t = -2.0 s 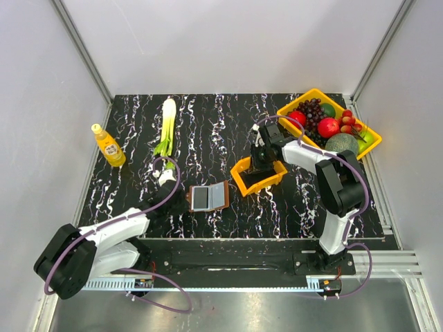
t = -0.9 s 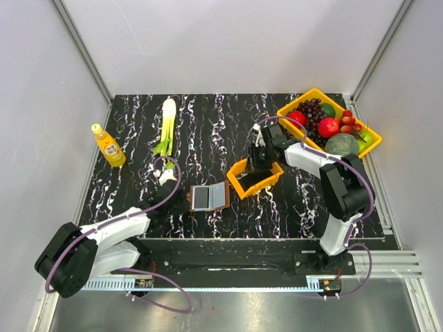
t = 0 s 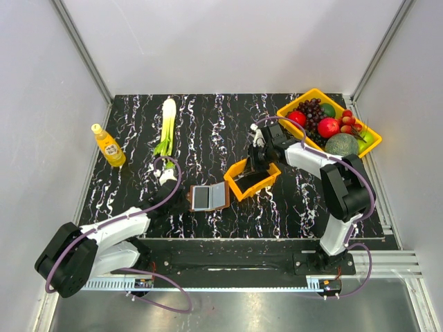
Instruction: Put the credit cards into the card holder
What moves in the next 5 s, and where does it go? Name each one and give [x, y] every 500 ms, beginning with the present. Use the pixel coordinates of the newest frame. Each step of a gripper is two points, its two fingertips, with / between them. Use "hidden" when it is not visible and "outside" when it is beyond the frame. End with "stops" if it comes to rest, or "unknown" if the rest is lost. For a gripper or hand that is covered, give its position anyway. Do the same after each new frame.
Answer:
small orange bin: [252, 178] [251, 179] [250, 180] [249, 180] [249, 180] [248, 181] [247, 182] [246, 184] stops
black credit card: [249, 180] [248, 180] [246, 181] [246, 181] [245, 182] [243, 183] [241, 184] [238, 185] [236, 187] stops
right gripper: [245, 173]/[253, 172] [245, 175]/[253, 174] [245, 177]/[253, 176] [244, 176]/[252, 176] [242, 176]/[250, 177] [239, 178]/[248, 179] [234, 180]/[243, 181] [232, 180]/[241, 182] [230, 181]/[238, 184] [226, 184]/[234, 187] [225, 186]/[233, 187]

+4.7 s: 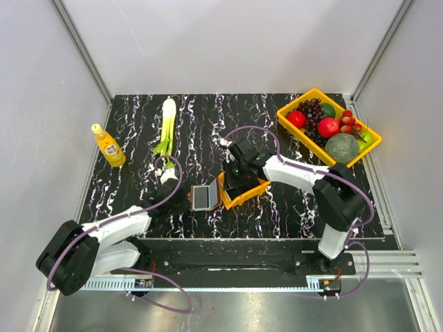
small orange bin: [244, 187] [244, 187] [244, 187] [242, 188] [239, 189] [235, 190] [234, 190] [242, 187] [251, 184] stops
black credit card: [235, 189] [235, 189] [235, 189] [234, 190] [231, 191] [230, 192] [229, 192] [237, 190] [245, 187] stops
left gripper: [189, 196]/[189, 200] [189, 196]/[189, 200] [189, 196]/[189, 200] [189, 196]/[189, 200] [189, 196]/[189, 200] [190, 197]/[190, 201] [190, 198]/[191, 202] [198, 188]/[196, 195] [213, 179]/[209, 188] [225, 182]/[222, 190] [236, 184]/[234, 191]
right gripper: [226, 185]/[234, 187] [224, 186]/[233, 187] [224, 187]/[233, 188] [222, 189]/[232, 189] [221, 188]/[231, 189] [221, 187]/[230, 187] [224, 183]/[233, 183] [237, 181]/[244, 181] [249, 178]/[256, 178] [247, 179]/[255, 179] [245, 179]/[254, 179]

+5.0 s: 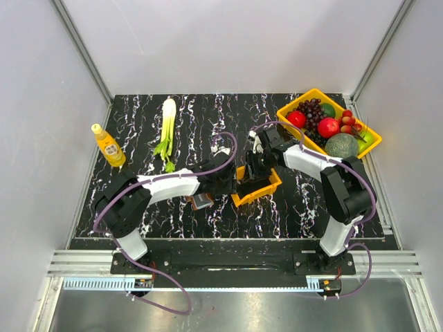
black credit card: [248, 186] [248, 186] [249, 186] [247, 186] [245, 187] [244, 187] [243, 187] [242, 187] stops
right gripper: [245, 179]/[254, 179] [246, 181]/[255, 181] [247, 183]/[255, 183] [245, 183]/[253, 184] [242, 183]/[251, 184] [239, 183]/[249, 183] stops

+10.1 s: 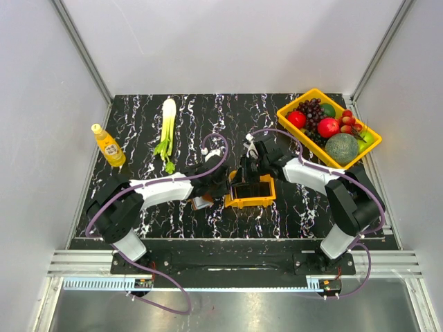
black credit card: [234, 190] [233, 190] [233, 189] [235, 189] [237, 189] [240, 189] [242, 189] [246, 188] stops
right gripper: [232, 184]/[244, 184] [233, 184]/[244, 185] [232, 184]/[244, 185] [235, 185]/[246, 186] [238, 186]/[247, 187] [240, 185]/[247, 186] [242, 185]/[247, 186] [245, 182]/[249, 182] stops

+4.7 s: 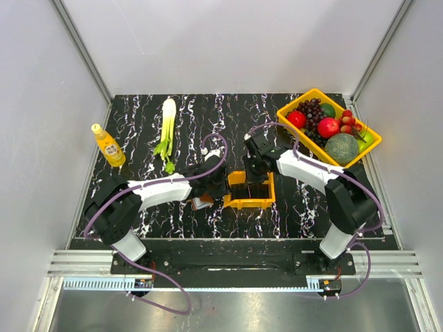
black credit card: [248, 189] [248, 184] [248, 179] [241, 187] [222, 197] [212, 199] [212, 199] [211, 199] [209, 198] [209, 196] [213, 193]
left gripper: [229, 188]/[226, 194] [226, 182]/[221, 189] [222, 175]/[216, 184] [209, 174]/[203, 183] [191, 183]/[185, 192] [188, 189]/[184, 198] [193, 190]/[190, 198] [192, 190]/[189, 198] [190, 190]/[188, 196] [191, 188]/[188, 192] [186, 192]/[183, 198]
right gripper: [246, 183]/[250, 183] [247, 177]/[250, 178] [248, 172]/[251, 173] [240, 181]/[244, 182] [222, 191]/[226, 192] [213, 193]/[217, 194] [212, 193]/[216, 194] [211, 192]/[216, 193] [210, 192]/[214, 192] [210, 190]/[214, 190] [214, 186]/[218, 187]

